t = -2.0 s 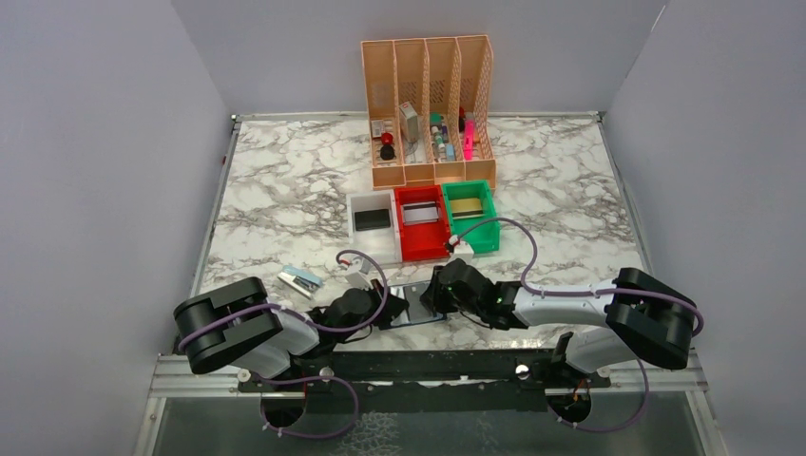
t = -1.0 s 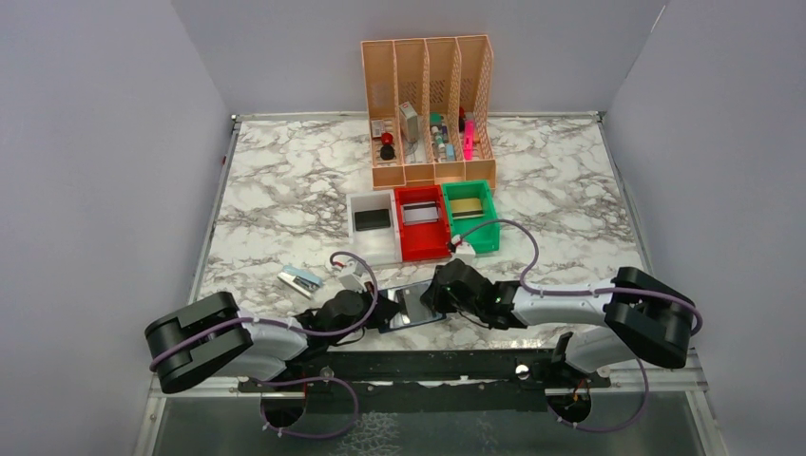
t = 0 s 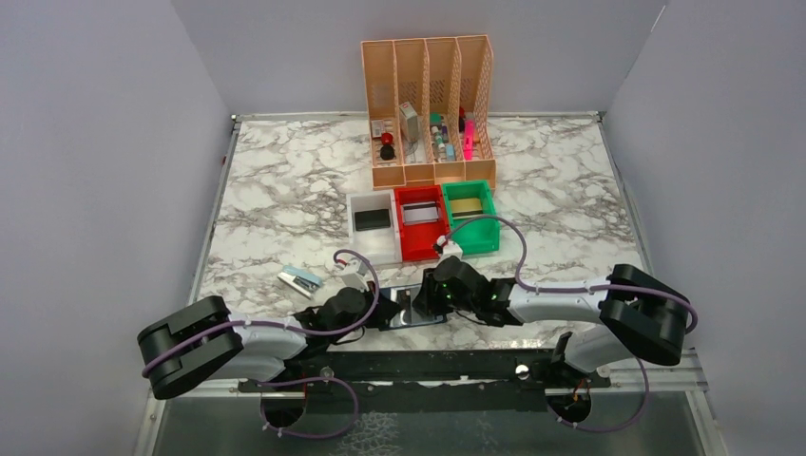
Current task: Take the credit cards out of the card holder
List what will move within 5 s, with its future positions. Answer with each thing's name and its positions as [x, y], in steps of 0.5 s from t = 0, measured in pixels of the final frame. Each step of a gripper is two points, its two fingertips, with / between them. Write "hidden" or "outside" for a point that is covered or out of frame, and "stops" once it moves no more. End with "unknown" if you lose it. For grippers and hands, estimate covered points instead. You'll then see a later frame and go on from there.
black credit card: [416, 305] [413, 305] [413, 305] [410, 305] [406, 306] [402, 307] [399, 309] [399, 308] [398, 308] [401, 285] [403, 284]
robot's left gripper: [400, 305]/[400, 305] [398, 305]/[406, 304] [399, 305]/[405, 304] [400, 304]/[402, 304] [400, 304]/[400, 304] [394, 304]/[394, 304] [392, 307]/[392, 307] [392, 306]/[393, 306] [395, 308]/[395, 308] [394, 281]/[394, 281] [400, 281]/[400, 281]
robot's right gripper: [414, 303]/[422, 301] [412, 301]/[419, 301] [412, 300]/[418, 300] [411, 299]/[418, 299] [412, 300]/[419, 300] [418, 304]/[426, 303] [409, 309]/[419, 307] [399, 311]/[408, 309] [401, 312]/[410, 310] [405, 283]/[425, 279] [409, 281]/[417, 277]

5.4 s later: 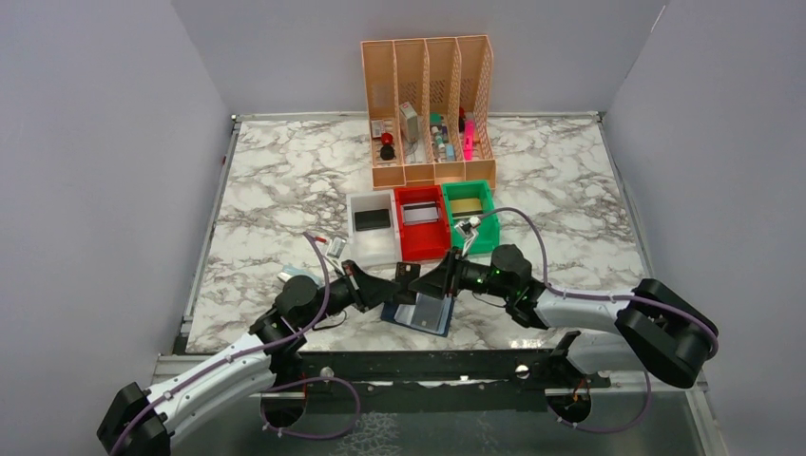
black credit card: [405, 283] [407, 283] [408, 270] [392, 226] [374, 221] hidden hidden hidden hidden hidden [371, 219]
robot's left gripper: [400, 283]/[400, 283] [400, 284]/[400, 284] [383, 279]/[399, 283] [336, 282]/[365, 274] [320, 282]/[350, 269] stops
robot's right gripper: [409, 286]/[413, 283] [412, 286]/[412, 286] [416, 280]/[416, 280] [395, 222]/[395, 222] [377, 211]/[377, 211] [380, 212]/[380, 212] [379, 213]/[380, 212] [378, 216]/[383, 208] [374, 219]/[382, 207] [372, 222]/[382, 208] [375, 223]/[389, 209]

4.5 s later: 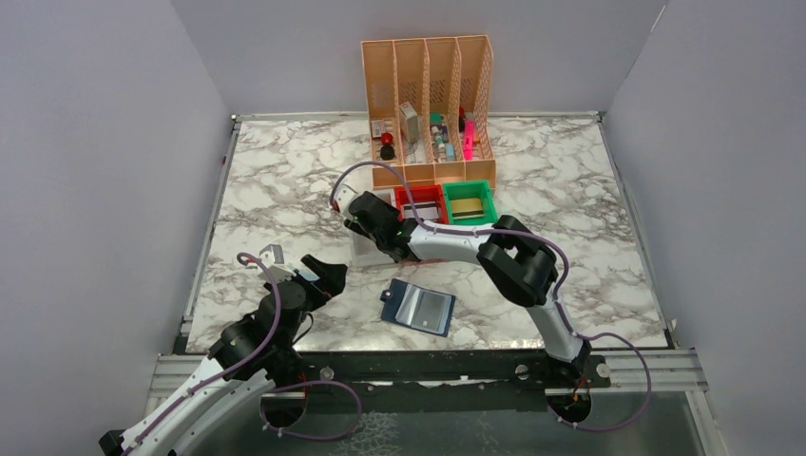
robot's left gripper: [316, 280]/[343, 265] [320, 279]/[347, 266] [361, 281]/[387, 282] [397, 294]/[418, 303] [392, 298]/[412, 306] [393, 300]/[411, 308] [394, 302]/[410, 308] [397, 307]/[404, 309] [400, 315]/[402, 316] stops
robot's right gripper: [372, 222]/[382, 208] [375, 223]/[389, 209] [431, 274]/[450, 271] [434, 294]/[447, 296] [430, 305]/[441, 307] [429, 310]/[439, 312] [429, 315]/[439, 317] [427, 314]/[437, 317] [426, 313]/[436, 316] stops

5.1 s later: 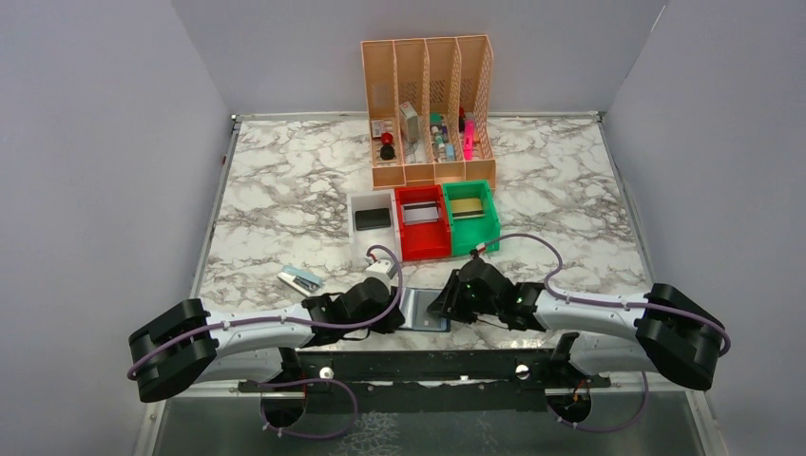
robot's left gripper: [402, 317]/[404, 318] [402, 319]/[405, 319] [403, 319]/[405, 320] [403, 320]/[405, 320] [403, 320]/[406, 321] [403, 320]/[406, 321] [388, 305]/[407, 310] [376, 306]/[391, 309] [379, 306]/[389, 309] [383, 308]/[389, 310] [386, 310]/[391, 312]
robot's right gripper: [430, 308]/[440, 312] [433, 311]/[444, 315] [433, 311]/[443, 314] [432, 314]/[442, 317] [431, 314]/[442, 316] [430, 315]/[441, 317] [428, 314]/[439, 317] [427, 309]/[438, 311] [427, 312]/[439, 314] [424, 310]/[434, 312] [411, 305]/[422, 306]

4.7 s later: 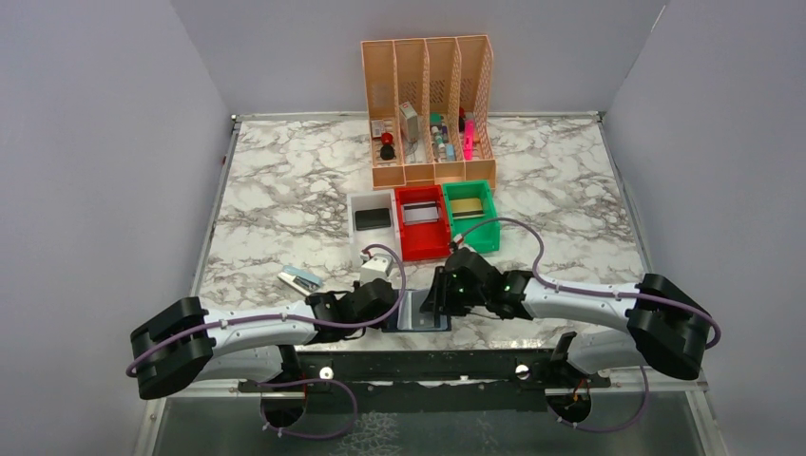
robot's left gripper: [384, 308]/[390, 310] [386, 309]/[393, 310] [375, 301]/[389, 302] [391, 303]/[406, 306] [389, 310]/[403, 313] [388, 312]/[395, 313] [392, 313]/[396, 314] [397, 312]/[398, 313] [391, 314]/[392, 314] [384, 309]/[396, 311] [396, 314]/[406, 317]
robot's right gripper: [421, 309]/[432, 310] [401, 304]/[412, 305] [408, 288]/[420, 289] [426, 306]/[437, 307] [411, 306]/[419, 306] [410, 308]/[419, 308] [412, 306]/[420, 308] stops

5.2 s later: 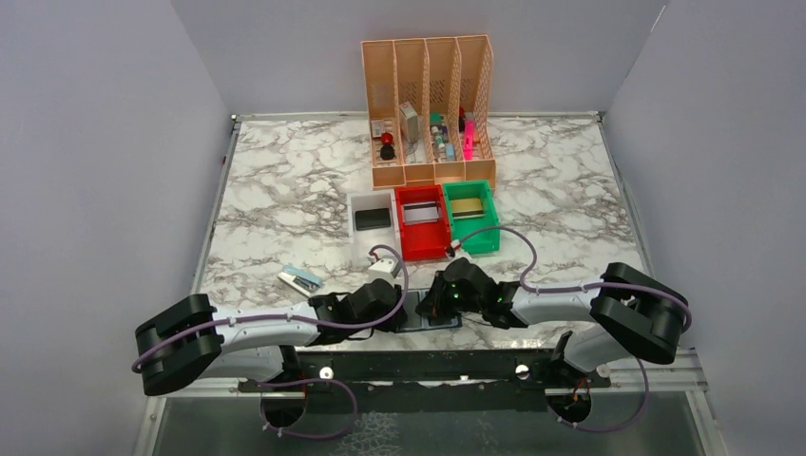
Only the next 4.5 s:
robot's left gripper: [399, 314]/[406, 315] [401, 312]/[404, 313] [403, 312]/[405, 312] [403, 311]/[405, 312] [403, 311]/[405, 311] [404, 309]/[405, 310] [401, 310]/[403, 311] [393, 312]/[399, 313] [383, 309]/[398, 311] [396, 306]/[409, 309]
robot's right gripper: [417, 309]/[418, 309] [420, 310]/[422, 311] [423, 311]/[424, 311] [424, 311]/[425, 311] [426, 310]/[426, 310] [432, 311]/[432, 311] [438, 310]/[438, 310] [437, 308]/[438, 309] [433, 311]/[436, 311] [429, 310]/[433, 311]

